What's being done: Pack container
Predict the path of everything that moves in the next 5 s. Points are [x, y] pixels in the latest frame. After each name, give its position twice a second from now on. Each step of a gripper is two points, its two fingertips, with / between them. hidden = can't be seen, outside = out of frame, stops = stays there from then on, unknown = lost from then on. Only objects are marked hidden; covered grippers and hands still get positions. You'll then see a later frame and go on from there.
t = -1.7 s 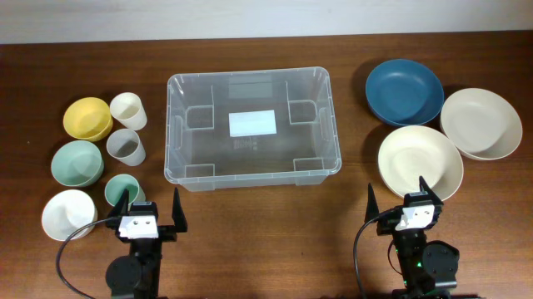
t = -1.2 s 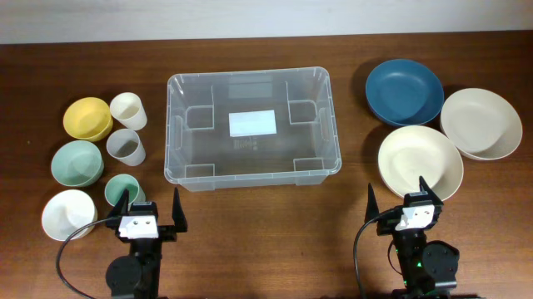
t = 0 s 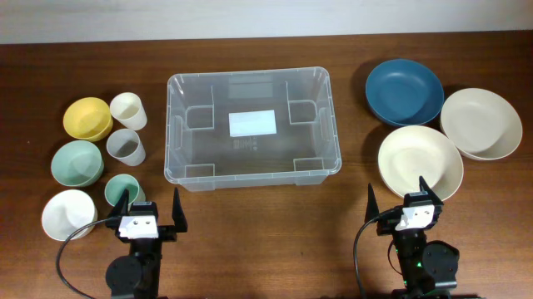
large cream bowl: [421, 164] [421, 164] [421, 164] [421, 164] [421, 164] [421, 164] [420, 164] [419, 163] [419, 163] [417, 160] [409, 154]
large blue bowl: [405, 92] [405, 92] [405, 92] [405, 92] [405, 92] [405, 92] [405, 92] [404, 92] [404, 92] [403, 83] [403, 74]
robot's right gripper: [370, 184]/[416, 179] [370, 184]/[416, 178] [363, 185]/[406, 178] [415, 177]/[468, 187] [422, 170]/[466, 197] [447, 179]/[472, 216] [434, 170]/[457, 203] [430, 170]/[453, 202] [436, 174]/[449, 193] [438, 185]/[441, 189] [428, 189]/[428, 189]

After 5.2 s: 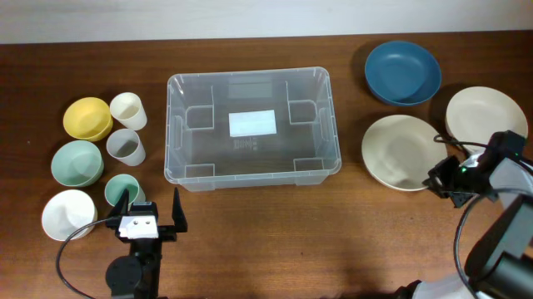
large cream bowl: [405, 153] [414, 89] [351, 94] [276, 110] [232, 126] [232, 136] [232, 137] [232, 137] [232, 137] [228, 137] [224, 137]
robot's right gripper: [425, 183]/[425, 183] [447, 121]/[447, 121] [301, 101]/[301, 101] [280, 115]/[280, 115] [263, 129]/[266, 130] [260, 132]/[264, 133] [297, 117]/[297, 117] [283, 127]/[283, 127] [273, 138]/[273, 138] [269, 138]/[269, 138] [266, 139]/[266, 139]

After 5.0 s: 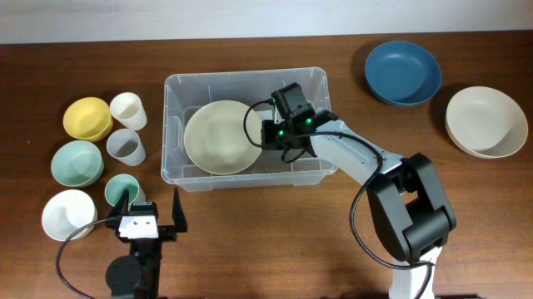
large beige bowl: [486, 122] [486, 122] [486, 122] [486, 122] [486, 122] [486, 122] [490, 126] [495, 129] [494, 88] [453, 48] [349, 80]
robot's right gripper: [266, 139]/[266, 139] [278, 104]/[294, 105] [460, 51]/[492, 86] [487, 114]/[500, 152] [484, 130]/[492, 167] [478, 138]/[484, 169] [487, 157]/[489, 168] [501, 169]/[501, 170] [514, 118]/[514, 118] [439, 46]/[439, 46] [285, 89]/[285, 89]

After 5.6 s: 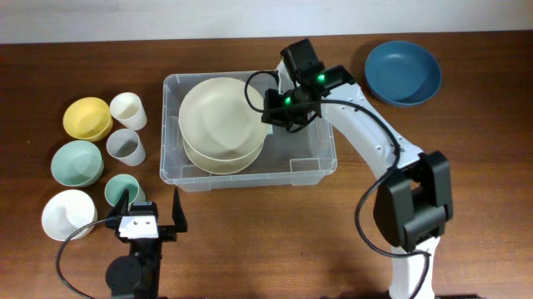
large beige bowl: [223, 118] [225, 123] [223, 129] [222, 136] stops
robot's right gripper: [263, 120]/[263, 120] [263, 124]/[263, 124] [259, 126]/[261, 126] [255, 126]/[264, 127] [254, 118]/[272, 119] [225, 112]/[225, 112] [227, 117]/[246, 112] [408, 40]/[444, 64] [407, 80]/[432, 107] [404, 88]/[424, 116] [406, 97]/[421, 120]

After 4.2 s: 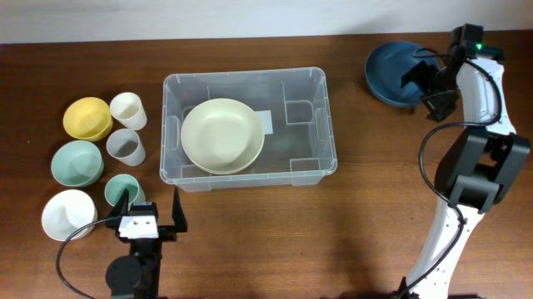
large blue bowl: [403, 73] [403, 75] [404, 78] [404, 80] [405, 88] [402, 85] [389, 62] [359, 26] [260, 65] [222, 104] [222, 120]
robot's right gripper: [403, 86]/[426, 114] [403, 93]/[421, 120] [409, 102]/[421, 119] [411, 112]/[420, 124] [413, 117]/[419, 125] [420, 116]/[420, 116] [399, 89]/[399, 89] [378, 46]/[378, 46] [271, 84]/[271, 84] [263, 111]/[263, 111] [260, 126]/[260, 126]

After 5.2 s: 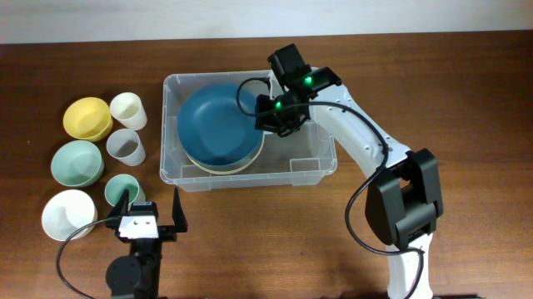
robot's left gripper: [127, 192]/[174, 189] [127, 192]/[174, 189] [127, 192]/[174, 189] [127, 192]/[174, 189] [127, 192]/[174, 189] [127, 192]/[174, 189] [127, 192]/[174, 189] [127, 192]/[174, 189] [87, 176]/[145, 168] [27, 134]/[91, 121] [21, 180]/[61, 146]
robot's right gripper: [256, 127]/[258, 127] [248, 128]/[257, 130] [239, 128]/[266, 133] [251, 127]/[278, 129] [357, 42]/[406, 56] [499, 70]/outside [487, 112]/[520, 147] stops

